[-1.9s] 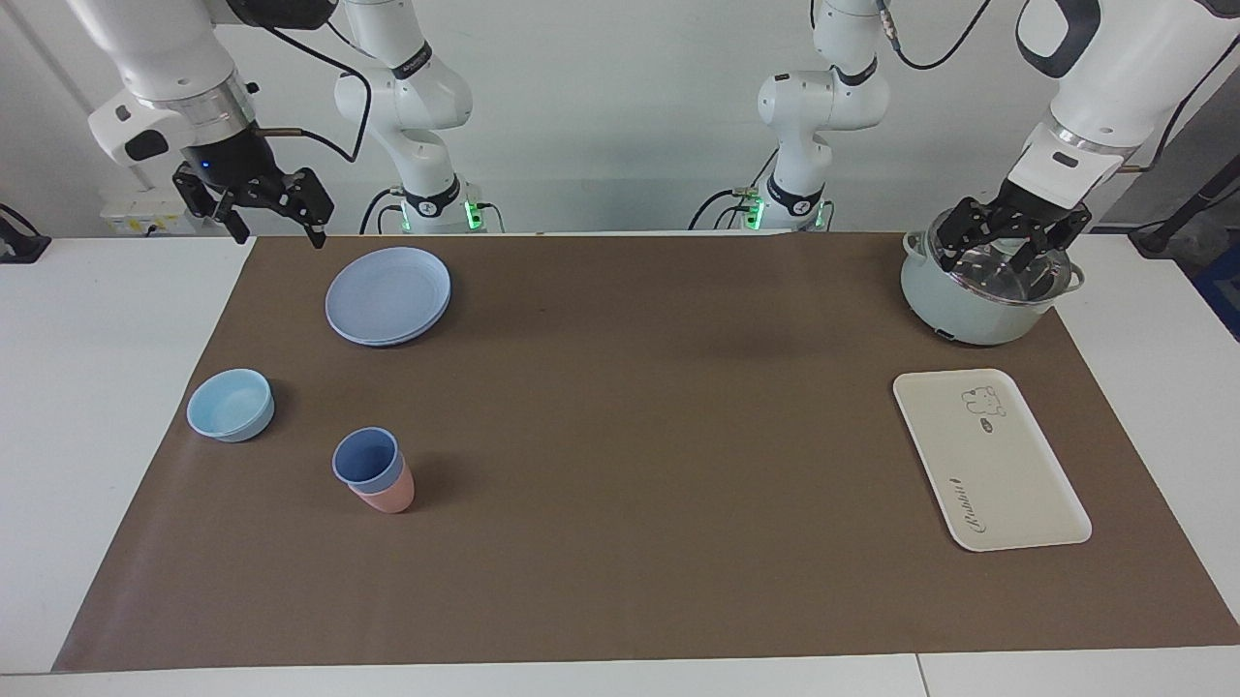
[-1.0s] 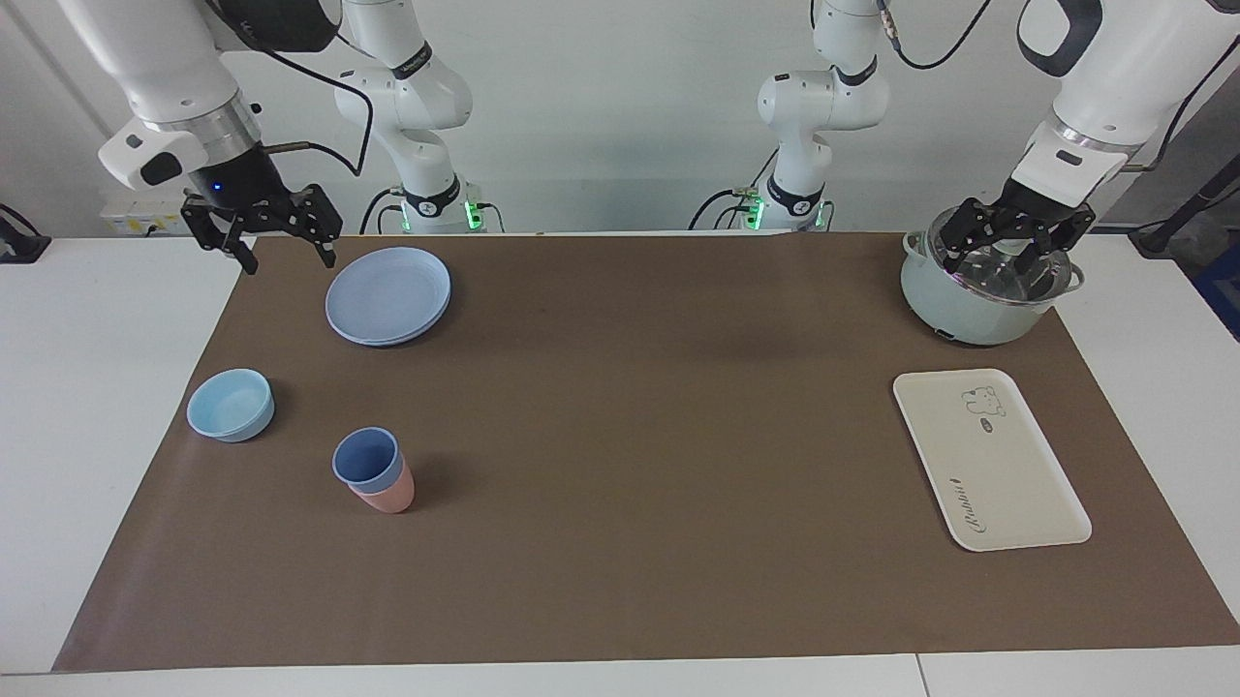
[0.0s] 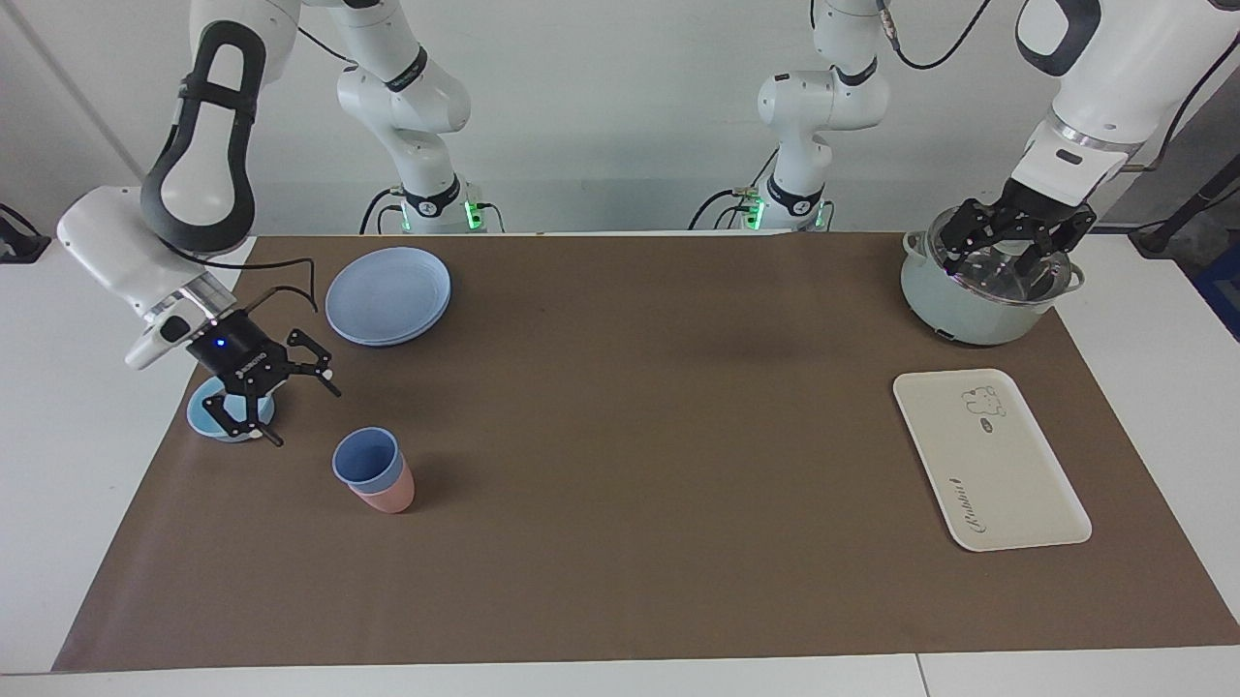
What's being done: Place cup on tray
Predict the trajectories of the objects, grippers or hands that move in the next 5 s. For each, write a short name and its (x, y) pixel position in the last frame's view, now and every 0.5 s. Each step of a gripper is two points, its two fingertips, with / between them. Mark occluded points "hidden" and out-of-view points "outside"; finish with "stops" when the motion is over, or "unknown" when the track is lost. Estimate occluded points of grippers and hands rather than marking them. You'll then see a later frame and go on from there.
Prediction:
blue cup: (372, 467) (372, 467) (372, 467) (372, 467) (372, 467) (372, 466) (368, 461) (403, 425) (503, 370) (579, 337) (599, 328)
pink cup: (380, 478) (380, 478) (380, 478) (380, 478) (380, 478) (379, 478) (374, 475) (402, 438) (489, 379) (555, 344) (571, 337)
robot's left gripper: (952, 270)/(1019, 270) (953, 270)/(1020, 270) (953, 270)/(1020, 270) (953, 270)/(1020, 270) (952, 270)/(1019, 270) (952, 270)/(1019, 270) (952, 270)/(1019, 270) (890, 281)/(958, 288) (797, 287)/(852, 304) (702, 314)/(745, 337) (636, 342)/(679, 363)
robot's right gripper: (282, 442)/(336, 397) (317, 484)/(364, 438) (341, 494)/(388, 449) (352, 496)/(400, 452) (359, 503)/(407, 461) (367, 504)/(414, 464) (363, 510)/(407, 474) (387, 467)/(430, 427) (480, 410)/(517, 371) (546, 370)/(575, 333) (567, 364)/(593, 327)

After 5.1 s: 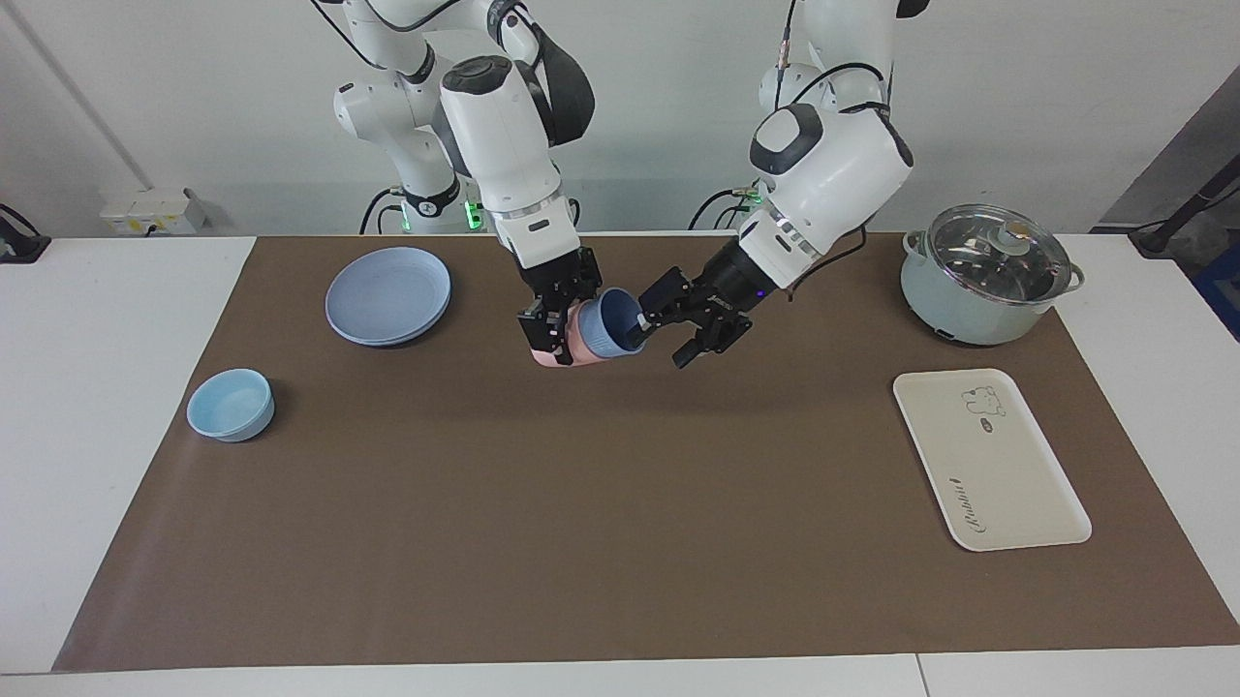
blue cup: (601, 327) (601, 327) (612, 324) (715, 331) (898, 360) (1006, 383) (1022, 419) (1030, 438) stops
pink cup: (572, 337) (572, 337) (570, 337) (560, 344) (477, 383) (402, 451) (355, 485) stops
robot's left gripper: (633, 341)/(675, 362) (614, 338)/(636, 349) (625, 340)/(628, 342) (748, 338)/(752, 340) (926, 363)/(930, 363) (1054, 373)/(1058, 372) (1052, 418)/(1055, 417) (1056, 434)/(1059, 433) (1056, 439)/(1084, 431) (1048, 415)/(1103, 407) (965, 368)/(1032, 364)
robot's right gripper: (567, 364)/(593, 328) (565, 365)/(591, 328) (566, 365)/(592, 328) (556, 370)/(584, 333) (464, 413)/(505, 372) (389, 489)/(433, 446) (337, 517)/(380, 476) (336, 515)/(379, 476) (340, 510)/(381, 473) (329, 508)/(378, 463) (302, 494)/(357, 447)

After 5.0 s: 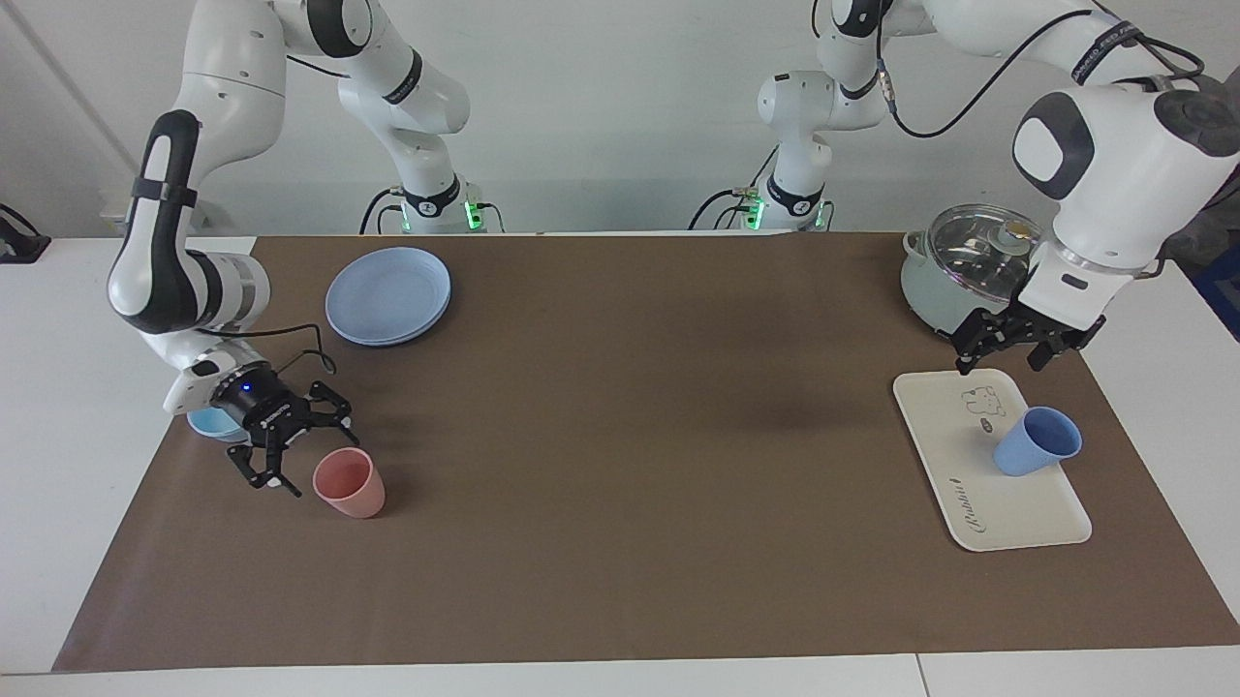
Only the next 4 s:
robot's left gripper: (966, 370)/(1032, 365) (948, 283)/(1018, 283) (944, 266)/(1013, 265) (944, 266)/(1013, 266) (944, 266)/(1013, 266) (944, 266)/(1013, 266) (948, 267)/(1017, 267) (957, 275)/(1028, 274) (959, 279)/(1030, 278)
robot's right gripper: (304, 495)/(358, 448) (263, 442)/(322, 390) (266, 388)/(332, 346) (320, 364)/(390, 338) (313, 337)/(383, 324) (269, 275)/(342, 270) (242, 258)/(313, 257) stops

